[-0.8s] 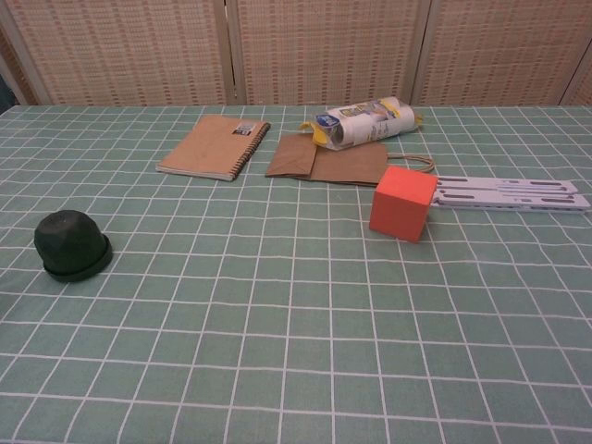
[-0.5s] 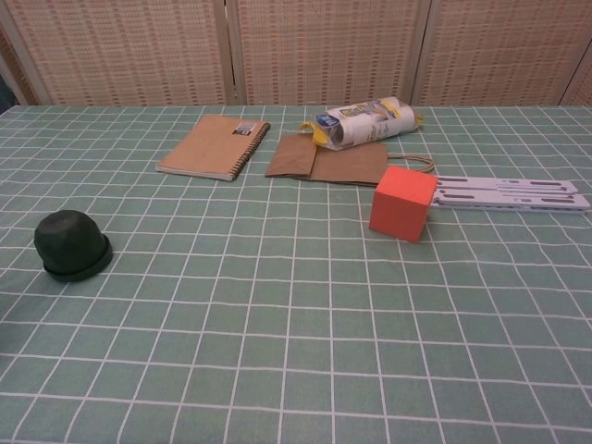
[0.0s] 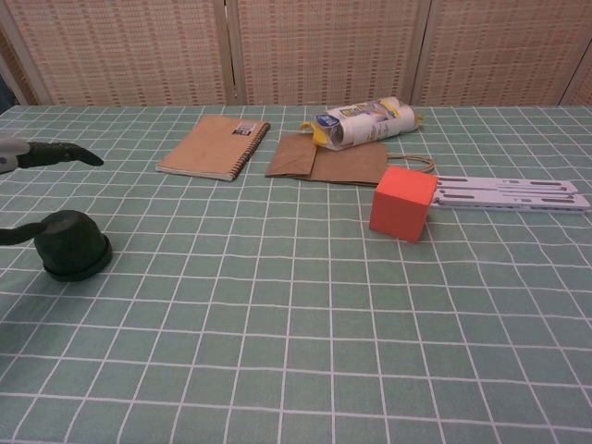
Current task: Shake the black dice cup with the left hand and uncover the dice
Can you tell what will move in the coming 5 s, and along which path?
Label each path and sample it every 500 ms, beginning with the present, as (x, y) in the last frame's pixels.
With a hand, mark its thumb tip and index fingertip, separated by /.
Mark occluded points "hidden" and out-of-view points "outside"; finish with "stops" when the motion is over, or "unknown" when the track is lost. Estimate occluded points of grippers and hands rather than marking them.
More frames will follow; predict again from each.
black dice cup: (71, 241) (71, 241) (71, 241) (71, 241) (69, 241) (67, 241) (72, 234) (122, 208) (115, 192) (71, 190) (72, 187)
black round dice tray: (79, 257) (79, 257) (79, 257) (79, 257) (75, 257) (72, 257) (79, 251) (139, 223) (134, 206) (83, 204) (84, 201)
left robot hand: (45, 226)/(102, 164) (64, 240)/(129, 194) (56, 255)/(117, 212) (55, 263)/(118, 221) (54, 266)/(109, 230) (54, 267)/(102, 235) (61, 258)/(108, 228) (115, 221)/(158, 196) (108, 204)/(152, 178) (61, 208)/(106, 179) (63, 204)/(104, 177)

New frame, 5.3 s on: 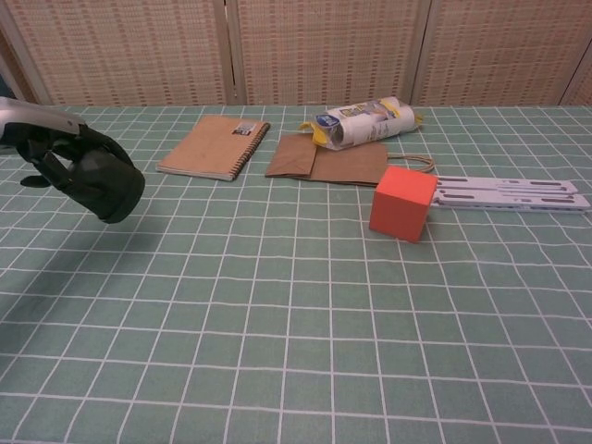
black dice cup: (103, 183) (59, 198) (65, 211) (72, 216) (73, 216) (73, 216) (76, 214) (83, 209) (61, 193) (27, 195) (19, 211)
black round dice tray: (121, 197) (68, 214) (72, 227) (78, 230) (79, 230) (79, 230) (82, 229) (92, 225) stops
left robot hand: (99, 194)/(136, 173) (48, 217)/(92, 188) (49, 225)/(95, 189) (52, 222)/(102, 179) (46, 221)/(99, 175) (41, 223)/(89, 184) (48, 221)/(90, 188) (56, 216)/(94, 183) (33, 201)/(71, 166) (2, 202)/(36, 168) (0, 207)/(28, 169)

